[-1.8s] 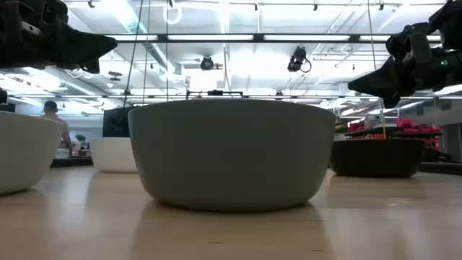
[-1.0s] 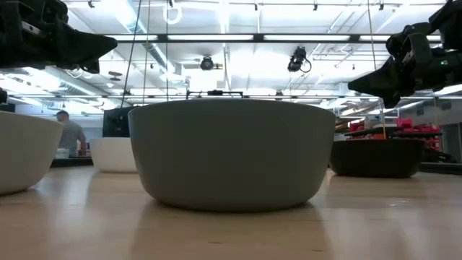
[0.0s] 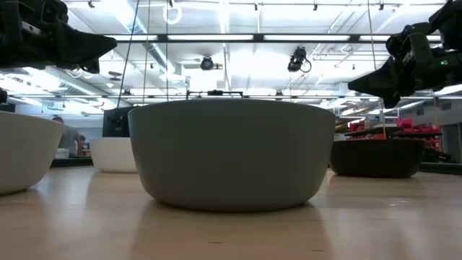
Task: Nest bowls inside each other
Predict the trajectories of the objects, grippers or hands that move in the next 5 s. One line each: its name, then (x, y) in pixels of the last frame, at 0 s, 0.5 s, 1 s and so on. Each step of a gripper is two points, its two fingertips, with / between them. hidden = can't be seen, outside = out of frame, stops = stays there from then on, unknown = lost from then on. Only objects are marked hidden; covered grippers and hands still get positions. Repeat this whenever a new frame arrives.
robot's left gripper: (116, 45)/(115, 44) (116, 45)/(115, 44) (116, 45)/(115, 44) (116, 45)/(115, 44) (120, 42)/(119, 41) (123, 59)/(123, 58) (116, 69)/(116, 67) (115, 72)/(115, 71) (114, 76)/(115, 72) (114, 77)/(114, 74) (112, 82)/(113, 78)
robot's right gripper: (347, 88)/(347, 89) (347, 88)/(347, 89) (347, 88)/(347, 89) (347, 88)/(347, 89) (346, 79)/(346, 79) (349, 65)/(349, 65) (370, 91)/(370, 92) (371, 125)/(376, 126) (385, 142)/(390, 142) (391, 152)/(396, 151) (374, 164)/(379, 164)

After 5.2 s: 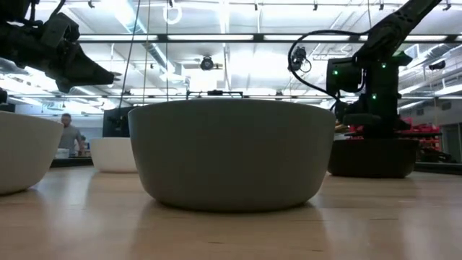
black bowl: (372, 158) (348, 152) hidden hidden hidden hidden hidden hidden hidden hidden hidden
robot's left gripper: (112, 82)/(113, 79) (112, 82)/(113, 79) (112, 81)/(113, 79) (112, 81)/(113, 79) (112, 81)/(113, 79) (112, 82)/(112, 80) (111, 84)/(112, 82) (111, 85)/(111, 82) (110, 88)/(110, 86) stops
robot's right gripper: (376, 166)/(379, 166) (358, 149)/(358, 149) (304, 105)/(304, 105) (265, 109)/(265, 109) (261, 132)/(261, 132) (263, 149)/(263, 149) (262, 148)/(263, 148) (261, 139)/(264, 140) (264, 137)/(268, 139) (265, 101)/(269, 104) (271, 121)/(271, 121)

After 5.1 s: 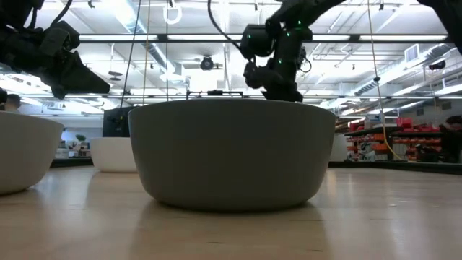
white bowl: (133, 155) (133, 155) (133, 155) (133, 155) (133, 155) (133, 155) (137, 152) (144, 148) (163, 116) (193, 77) (211, 78)
robot's left gripper: (108, 91)/(109, 89) (110, 87)/(111, 84) (117, 98)/(119, 95) (122, 95)/(124, 92) (113, 130)/(117, 128) (116, 145)/(120, 144) (119, 156)/(123, 155) (125, 154)/(125, 154) (148, 126)/(148, 126) (181, 84)/(181, 84) (211, 90)/(211, 90)
robot's right gripper: (273, 127)/(273, 127) (275, 133)/(276, 133) (281, 132)/(282, 132) (291, 132)/(292, 132) (295, 128)/(296, 128) (292, 95)/(293, 95) (296, 68)/(296, 69) (295, 55)/(295, 56) (298, 44)/(298, 45) (304, 35)/(304, 36) outside

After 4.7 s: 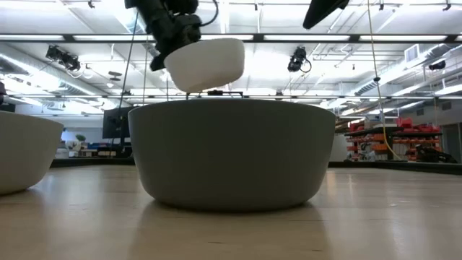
white bowl: (206, 65) (215, 86) (220, 103) hidden hidden hidden hidden hidden hidden hidden hidden
robot's left gripper: (192, 79)/(192, 79) (214, 99)/(214, 99) (207, 109)/(207, 109) (223, 128)/(223, 128) (230, 128)/(230, 128) (227, 133)/(228, 132) (226, 131)/(228, 129) (227, 125)/(231, 122) (241, 95)/(245, 90) (240, 94)/(241, 87) (225, 97)/(225, 91)
robot's right gripper: (308, 27)/(308, 28) outside outside outside outside outside outside outside outside outside outside

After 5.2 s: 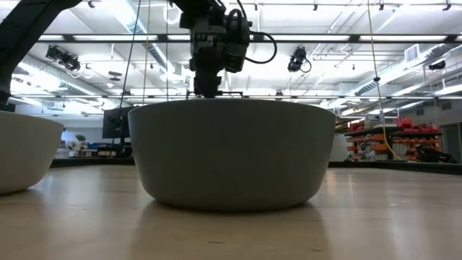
white bowl: (14, 152) (14, 152) (14, 152) (14, 152) (14, 152) (14, 152) (14, 152) (14, 152) (16, 133) (8, 145) (7, 150)
robot's left gripper: (209, 103)/(209, 99) (198, 87)/(198, 84) (173, 50)/(172, 48) (143, 7)/(142, 5) (121, 16)/(121, 14) (59, 80)/(59, 80) (17, 118)/(16, 118) (10, 121)/(7, 117) outside outside outside

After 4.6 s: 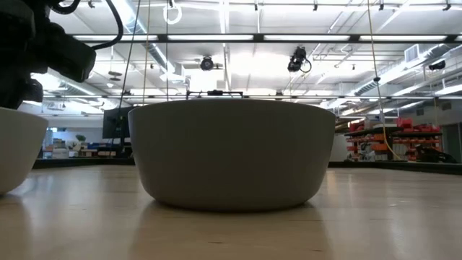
white bowl: (6, 149) (7, 150) (9, 150) (14, 151) (22, 152) (31, 153) (52, 118) (113, 44) (192, 8) (220, 46) (240, 82)
robot's left gripper: outside outside outside outside (9, 159)/(9, 159) (32, 158)/(31, 158) (51, 145)/(51, 145) (145, 58)/(145, 58) (189, 25)/(189, 25) (212, 70)/(212, 70) (231, 92)/(231, 92)
robot's right gripper: outside outside outside outside outside outside outside outside outside (414, 5)/(414, 6) (398, 21)/(398, 22)

